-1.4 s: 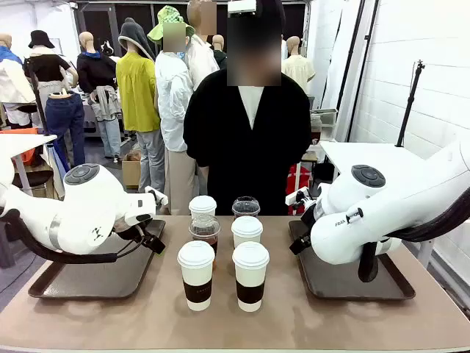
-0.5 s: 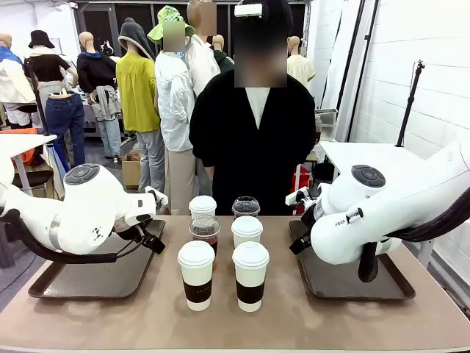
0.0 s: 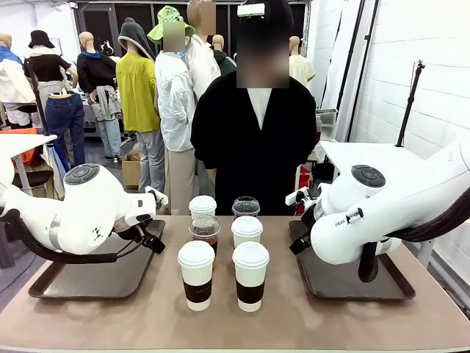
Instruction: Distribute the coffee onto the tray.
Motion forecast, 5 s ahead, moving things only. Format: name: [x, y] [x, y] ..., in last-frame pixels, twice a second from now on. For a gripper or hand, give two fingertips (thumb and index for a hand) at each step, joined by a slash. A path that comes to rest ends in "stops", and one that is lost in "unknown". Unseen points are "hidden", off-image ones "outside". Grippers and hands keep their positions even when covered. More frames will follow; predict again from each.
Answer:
hand on the left: outside outside outside outside outside outside outside outside [202, 205]/[196, 213] [175, 184]/[163, 188] [214, 241]/[182, 252]
robot's left gripper: [164, 256]/[144, 243] [163, 253]/[142, 240] [158, 234]/[137, 220] [155, 207]/[133, 192] [157, 206]/[136, 191] [160, 203]/[147, 189] [162, 200]/[151, 186] stops
robot's right gripper: [314, 239]/[294, 252] [314, 236]/[293, 249] [316, 212]/[295, 225] [323, 187]/[303, 200] [321, 188]/[303, 201] [324, 180]/[311, 191] [323, 186]/[316, 198] [324, 189]/[317, 201] stops

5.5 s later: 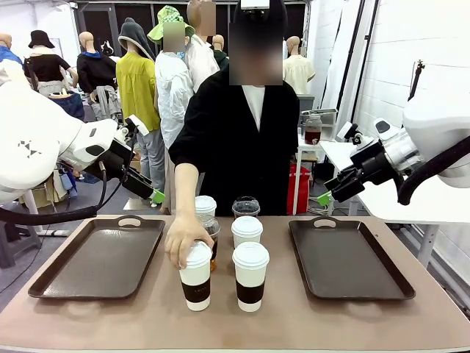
white lidded paper cup: [195, 276] [156, 246] [143, 196] [79, 202] [64, 235] [64, 244] [65, 250] stops
hand on the left: [213, 246]/[184, 268] [170, 221]/[134, 233] [156, 174]/[132, 176] [95, 181]/[68, 176] [79, 209]/[44, 207] [80, 221]/[48, 216] [89, 227]/[52, 218] [172, 204]/[153, 207] [203, 209]/[198, 217] [205, 212]/[201, 220] [202, 213]/[198, 222]
robot's right gripper: [326, 188]/[319, 201] [326, 187]/[320, 199] [326, 173]/[322, 183] [324, 166]/[326, 176] [323, 171]/[328, 181] [326, 174]/[330, 184] [325, 175]/[330, 185] [319, 184]/[324, 194] [312, 192]/[316, 202] [307, 198]/[311, 208] [306, 206]/[311, 216]

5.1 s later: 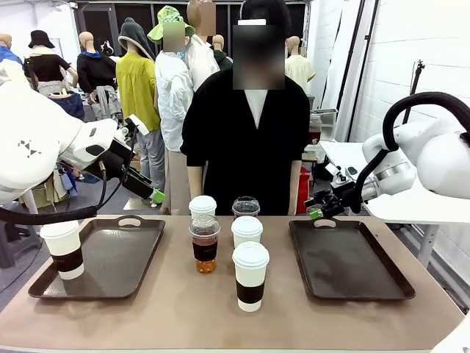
white lidded paper cup: [247, 244] [247, 244] [247, 244] [247, 244] [248, 240] [252, 210] [240, 146] [217, 170] [141, 188] [98, 217] [81, 229]
hand on the left: [201, 213]/[197, 222] [195, 215]/[189, 224] [190, 216]/[186, 224] [191, 215]/[186, 223] [194, 207]/[189, 215] [209, 168]/[201, 177] [230, 120]/[231, 136] [211, 154]/[213, 170] [148, 168]/[131, 168] [111, 200]/[85, 193] [120, 213]/[96, 206]
hand on the right: [288, 218]/[291, 227] [257, 152]/[258, 160] [238, 191]/[247, 200] [234, 218]/[250, 236] [237, 212]/[252, 232] [242, 181]/[256, 197] [239, 121]/[248, 129] [239, 136]/[235, 157] [283, 215]/[289, 223] stops
robot's right gripper: [305, 207]/[311, 217] [302, 210]/[306, 219] [292, 209]/[296, 218] [269, 215]/[275, 225] [277, 211]/[282, 221] [290, 208]/[294, 217] [295, 209]/[299, 218] stops

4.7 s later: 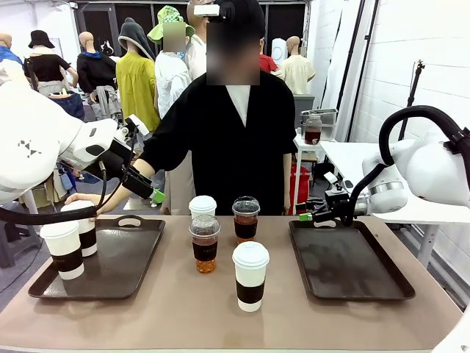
white lidded paper cup: [250, 277] [250, 277] [250, 277] [250, 277] [250, 277] [250, 277] [250, 277] [250, 277] [250, 277] [251, 274] [245, 223]
hand on the left: [95, 213]/[66, 202] [137, 212]/[116, 208] [178, 211]/[167, 214] [211, 210]/[207, 219] [210, 211]/[206, 220] [210, 210]/[205, 219] [218, 211]/[208, 220] [226, 212]/[212, 221] [246, 226]/[236, 240] [260, 240]/[260, 260] [247, 187]/[251, 200]
hand on the right: [283, 213]/[286, 222] [288, 214]/[291, 223] [293, 215]/[296, 224] [297, 216]/[300, 225] [296, 217]/[299, 225] [294, 218]/[297, 227] outside outside outside outside outside
robot's right gripper: [296, 209]/[300, 218] [290, 215]/[294, 223] [278, 223]/[282, 233] [271, 224]/[274, 235] [272, 224]/[275, 235] [269, 226]/[273, 237] [261, 222]/[264, 233] [258, 223]/[260, 233] [257, 222]/[259, 232] [254, 222]/[257, 232] [249, 223]/[252, 232]

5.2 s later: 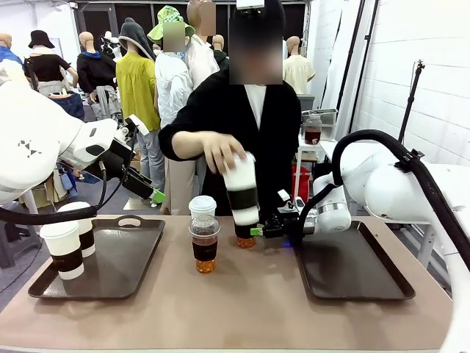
white lidded paper cup: [242, 189] [169, 169] [113, 197] [96, 210] stops
clear plastic coffee cup: [246, 221] [246, 221] [245, 222] [244, 223] [249, 212] [255, 199] [283, 198] [311, 197] [309, 197] [314, 204] [322, 213]
hand on the left: [239, 151]/[245, 159] [180, 145]/[159, 148] [126, 176]/[96, 180] [108, 189]/[76, 195] [145, 196]/[123, 203] [194, 204]/[185, 212] [202, 208]/[195, 216] [209, 212]/[205, 221] [208, 212]/[203, 221] [202, 214]/[198, 222] [192, 216]/[187, 224]
hand on the right: outside outside outside outside outside outside outside outside outside [290, 217]/[294, 226] [278, 218]/[281, 226]
robot's right gripper: [248, 223]/[251, 232] [244, 223]/[247, 233] [239, 226]/[242, 235] [236, 227]/[238, 233] [237, 222]/[238, 229] [246, 205]/[248, 210] [281, 197]/[286, 202] [301, 202]/[305, 207] [300, 202]/[304, 207] [308, 209]/[311, 214] [315, 218]/[318, 224]

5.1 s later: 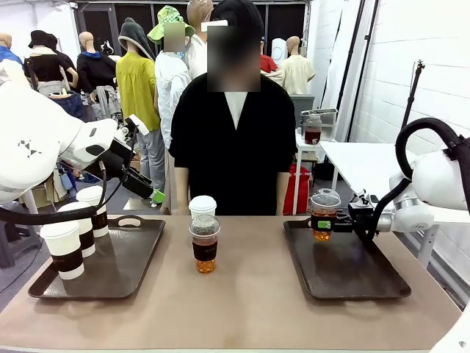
white lidded paper cup: [203, 221] [203, 221] [204, 220] [180, 210] [157, 199] [135, 207] [126, 215] stops
hand on the left: [189, 217]/[184, 224] [194, 196]/[188, 201] [219, 202]/[196, 205] [194, 188]/[171, 192] [169, 173]/[146, 179] [147, 181]/[120, 187] [140, 188]/[117, 196] [191, 204]/[179, 211] [211, 211]/[204, 218] [211, 212]/[205, 220] [210, 213]/[206, 221]
hand on the right: [276, 218]/[279, 227] [275, 218]/[278, 227] [275, 218]/[278, 227] [275, 218]/[278, 227] [276, 218]/[279, 227] [277, 218]/[280, 227] [279, 218]/[282, 226] [286, 217]/[290, 225] stops
robot's right gripper: [315, 219]/[318, 225] [316, 222]/[318, 228] [316, 221]/[317, 227] [319, 220]/[322, 229] [327, 221]/[330, 229] [339, 221]/[341, 229] [344, 221]/[345, 229] [344, 222]/[345, 230] [347, 219]/[348, 227] [347, 219]/[350, 229] [344, 226]/[348, 236]

